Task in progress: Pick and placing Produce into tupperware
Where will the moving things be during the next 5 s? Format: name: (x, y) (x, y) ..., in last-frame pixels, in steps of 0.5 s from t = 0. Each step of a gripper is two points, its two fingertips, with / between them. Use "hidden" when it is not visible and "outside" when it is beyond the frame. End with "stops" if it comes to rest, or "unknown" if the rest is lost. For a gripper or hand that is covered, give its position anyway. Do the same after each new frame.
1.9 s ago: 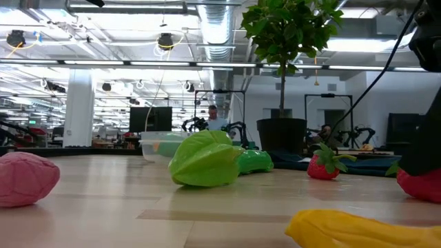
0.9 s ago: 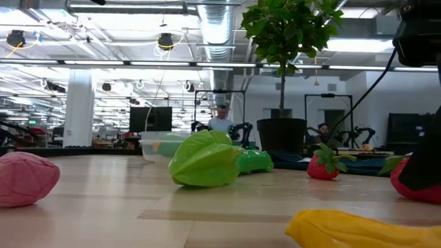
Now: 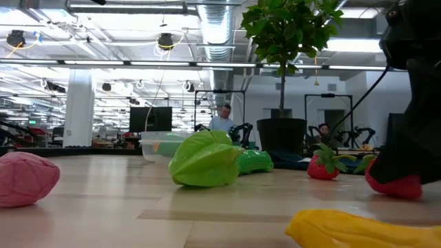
red toy strawberry: (392, 178) (390, 178) (386, 177) (382, 176) (360, 145) (325, 75) (287, 15) (249, 48) (204, 74) (186, 86) (183, 88)
robot's right gripper: (376, 176)/(386, 184) (375, 175)/(388, 184) (366, 174)/(379, 183) (365, 173)/(377, 181) (349, 156)/(362, 167) (304, 49)/(315, 68) (275, 9)/(286, 23) (239, 45)/(252, 57) (189, 68)/(200, 82) (179, 81)/(186, 94) (175, 82)/(183, 95)

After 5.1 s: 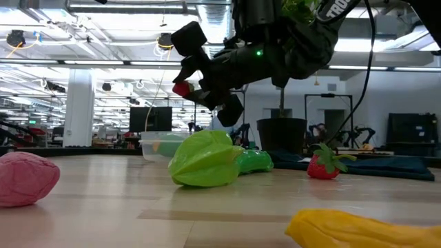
red toy strawberry: (183, 88) (178, 110) (169, 151) stops
robot's left gripper: (106, 3)/outside (106, 3)/outside (107, 2)/outside (109, 0)/outside outside (128, 13)/(131, 10) (126, 34)/(120, 31) (105, 42)/(83, 27) (51, 108)/outside (63, 134)/outside (51, 187)/outside
robot's right gripper: (174, 82)/(182, 95) (174, 80)/(184, 93) (175, 72)/(187, 86) (173, 40)/(185, 55) (234, 26)/(243, 44) (314, 26)/(317, 49) (369, 23)/(368, 41) (438, 1)/(423, 26) outside/(432, 22) outside/(440, 22) outside

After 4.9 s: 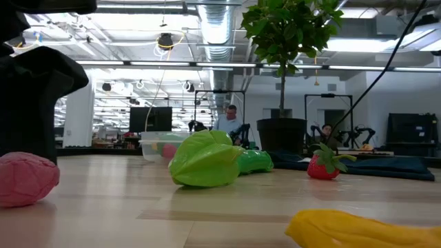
pink toy fruit: (23, 179) (23, 179) (15, 181) (31, 177) (136, 90) (170, 80) (185, 91) hidden hidden hidden (183, 143)
robot's left gripper: (50, 188)/outside (44, 191)/outside (32, 197)/outside (51, 190)/(11, 206) (137, 99)/(136, 103) (169, 82)/(173, 88) (181, 97)/(187, 102) (191, 107)/(197, 111) (193, 108)/(199, 112) stops
robot's right gripper: outside outside outside outside outside outside outside outside/(435, 13) outside/(431, 13) outside/(417, 16) outside/(413, 18)

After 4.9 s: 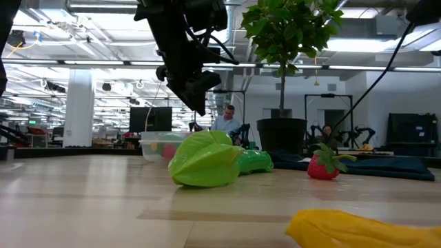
robot's left gripper: (194, 108)/(202, 113) (193, 108)/(201, 113) (218, 93)/(228, 91) (227, 1)/outside outside outside outside (116, 13)/outside (115, 21)/(101, 1) (115, 22)/(101, 2) (113, 26)/(100, 7)
robot's right gripper: outside/(412, 18) (408, 3)/(401, 22) (349, 39)/(353, 51) (280, 33)/(288, 46) (241, 25)/(251, 37) (237, 20)/(246, 33) (242, 33)/(251, 48) (301, 83)/(312, 92) (326, 127)/(336, 132) (330, 133)/(345, 138) (317, 145)/(328, 148)

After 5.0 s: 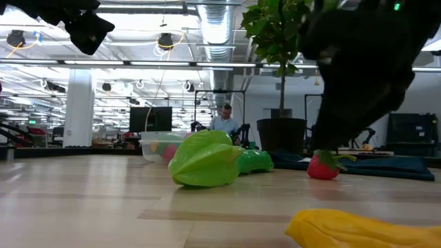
red toy strawberry: (325, 165) (325, 165) (327, 166) (327, 166) (326, 166) (328, 166) (331, 166) (342, 167) (340, 167) (319, 155) (297, 143)
robot's left gripper: (113, 26)/(100, 7) (112, 29)/(99, 10) (112, 29)/(99, 11) (113, 30)/(99, 12) (113, 30)/(100, 12) (113, 32)/(101, 15) (114, 34)/(102, 17) stops
robot's right gripper: (317, 145)/(328, 148) (307, 150)/(320, 150) (316, 158)/(328, 157) (318, 167)/(330, 166) (317, 170)/(329, 168) (316, 169)/(326, 168) (318, 169)/(326, 168) (333, 173)/(339, 171) (330, 173)/(337, 171) (306, 163)/(316, 165) (287, 150)/(297, 157)

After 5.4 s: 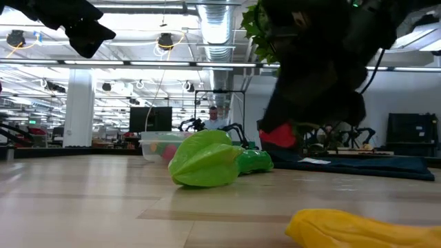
red toy strawberry: (280, 133) (231, 89) (199, 61) (189, 56) hidden hidden hidden hidden hidden hidden hidden
robot's left gripper: (114, 35)/(103, 18) (114, 34)/(102, 17) (113, 34)/(102, 16) (109, 32)/(96, 13) (107, 30)/(93, 11) (108, 31)/(93, 12) (108, 31)/(94, 12) (113, 35)/(102, 17) (114, 36)/(105, 19) (114, 36)/(105, 19) (115, 42)/(106, 25)
robot's right gripper: (266, 132)/(277, 142) (216, 85)/(227, 98) (184, 55)/(194, 66) (180, 57)/(190, 65) (188, 70)/(199, 77) (189, 72)/(200, 78) (186, 68)/(196, 75) (195, 60)/(205, 71) (268, 31)/(273, 56) outside/(364, 15) (418, 136)/(390, 166)

